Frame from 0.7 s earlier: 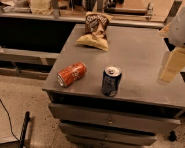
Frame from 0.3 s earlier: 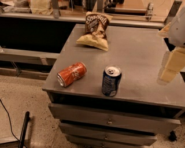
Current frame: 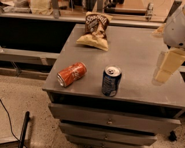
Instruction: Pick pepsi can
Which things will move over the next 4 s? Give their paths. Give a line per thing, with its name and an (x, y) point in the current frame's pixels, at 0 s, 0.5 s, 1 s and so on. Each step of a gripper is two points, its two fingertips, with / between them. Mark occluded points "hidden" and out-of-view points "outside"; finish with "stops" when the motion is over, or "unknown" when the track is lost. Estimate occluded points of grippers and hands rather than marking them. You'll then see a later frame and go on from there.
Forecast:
blue pepsi can: (111, 81) (111, 81) (111, 81) (111, 81) (111, 81) (111, 81) (111, 80) (111, 78) (110, 76)
robot gripper: (157, 84)/(153, 35) (132, 93)/(122, 44) (117, 99)/(104, 51) (118, 94)/(108, 47) (118, 93)/(109, 49) (116, 91)/(108, 51) (114, 88)/(108, 54) (113, 83)/(107, 56) (112, 79)/(107, 59)

